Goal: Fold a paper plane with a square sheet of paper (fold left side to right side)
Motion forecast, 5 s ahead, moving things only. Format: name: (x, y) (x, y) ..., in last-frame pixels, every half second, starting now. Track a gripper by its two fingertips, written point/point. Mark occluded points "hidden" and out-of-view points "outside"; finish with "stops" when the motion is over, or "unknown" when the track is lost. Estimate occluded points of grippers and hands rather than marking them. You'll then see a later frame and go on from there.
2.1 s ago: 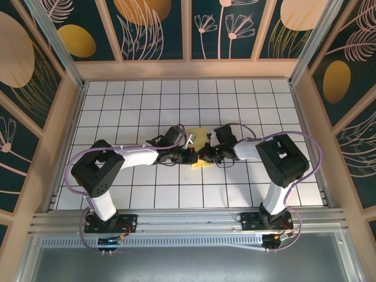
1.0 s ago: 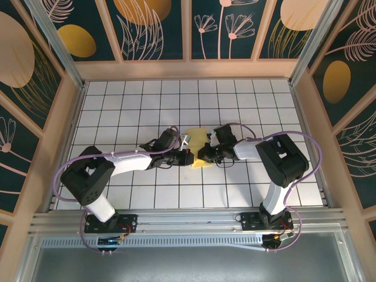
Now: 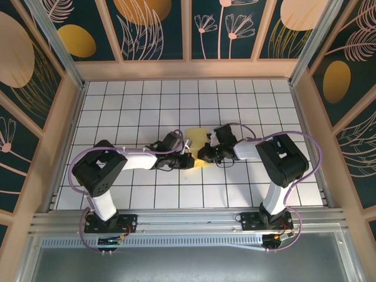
robot's right gripper: (197, 158)/(198, 159) (197, 158)/(198, 158) (197, 158)/(197, 158) (197, 158)/(197, 158) (196, 158)/(197, 158) (196, 158)/(196, 158) (196, 158)/(196, 158) (196, 158)/(196, 158) (197, 157)/(197, 157) (199, 151)/(199, 151) (201, 149)/(201, 149)

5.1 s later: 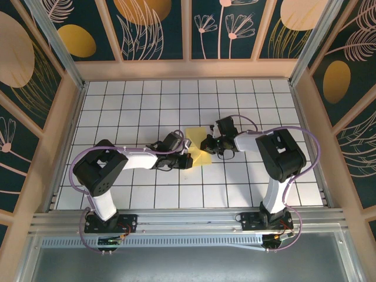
robot's left gripper: (191, 164)/(191, 164) (190, 161)/(190, 161) (190, 147)/(192, 147) (194, 148)/(194, 148) (199, 150)/(199, 150) (199, 154)/(199, 154) (198, 156)/(198, 156) (196, 157)/(196, 157) stops

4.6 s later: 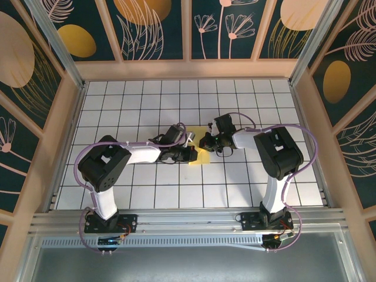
robot's left gripper: (197, 157)/(197, 157) (196, 158)/(196, 158) (194, 159)/(194, 159) (194, 160)/(194, 160) (190, 164)/(190, 164) (186, 152)/(188, 152) (173, 136)/(181, 134) (174, 137)/(183, 135) (184, 140)/(191, 138) (189, 143)/(192, 143) (186, 142)/(186, 142)
robot's right gripper: (200, 147)/(200, 147) (200, 147)/(200, 147) (200, 147)/(200, 147) (200, 147)/(200, 147) (200, 147)/(200, 147) (199, 145)/(200, 145) (200, 129)/(207, 131) (225, 128)/(236, 135) (228, 140)/(238, 149) (227, 140)/(236, 148) (216, 140)/(223, 145)

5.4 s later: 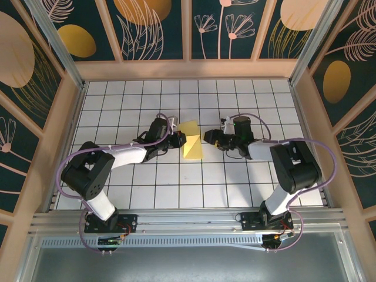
yellow paper: (190, 140) (190, 140) (190, 140) (192, 137) (193, 134) (202, 113) (206, 101) (205, 103) (204, 105) (204, 105) (194, 109)
robot's left gripper: (185, 138)/(185, 137) (184, 138)/(185, 138) (184, 138)/(185, 138) (182, 142)/(182, 142) (176, 141)/(183, 139) (169, 122)/(180, 119) (191, 121)/(197, 120) (199, 120)/(204, 119) (201, 118)/(203, 118) (201, 119)/(201, 119) (196, 122)/(196, 122)
robot's right gripper: (202, 138)/(208, 141) (195, 138)/(200, 142) (192, 137)/(197, 140) (191, 136)/(195, 139) (193, 136)/(193, 137) (210, 100)/(210, 100) (212, 99)/(212, 99) (211, 99)/(211, 99) (209, 100)/(209, 101) (210, 101)/(210, 102) (227, 106)/(234, 110)

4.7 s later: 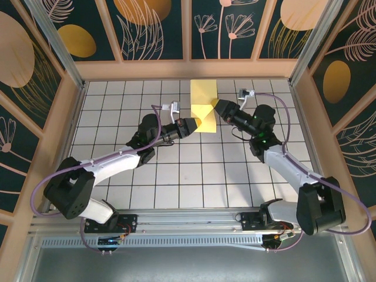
yellow paper: (203, 106) (189, 110) (182, 117) (185, 145) (188, 145) (189, 145) stops
robot's left gripper: (200, 121)/(200, 121) (187, 123)/(188, 123) (177, 134)/(177, 135) (182, 154)/(186, 156) (202, 142)/(216, 146) (172, 130)/(184, 127) (164, 135)/(175, 129) (164, 135)/(175, 130) (171, 146)/(179, 142) (178, 149)/(185, 146) (182, 149)/(185, 147)
robot's right gripper: (212, 102)/(214, 104) (238, 113)/(252, 119) (257, 122)/(274, 131) (259, 124)/(276, 134) (252, 125)/(266, 132) (220, 133)/(223, 134) (200, 146)/(200, 146) stops

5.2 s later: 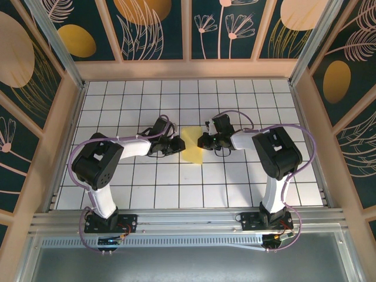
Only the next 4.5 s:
yellow paper: (192, 145) (194, 146) (195, 146) (196, 146) (196, 146) (197, 146) (196, 145) (197, 148) (198, 150) (198, 151)
robot's left gripper: (182, 148)/(184, 148) (186, 148)/(186, 148) (186, 148)/(186, 148) (187, 149)/(187, 149) (187, 149)/(187, 149) (182, 146)/(187, 144) (183, 133)/(185, 132) (196, 139)/(197, 139) (194, 144)/(194, 144) (194, 144)/(194, 144)
robot's right gripper: (198, 145)/(198, 145) (201, 134)/(209, 134) (195, 163)/(204, 155) (191, 170)/(201, 158) (190, 161)/(194, 156) (192, 159)/(192, 159) (195, 159)/(195, 159) (196, 164)/(196, 163) (199, 163)/(199, 163) (201, 161)/(201, 161)

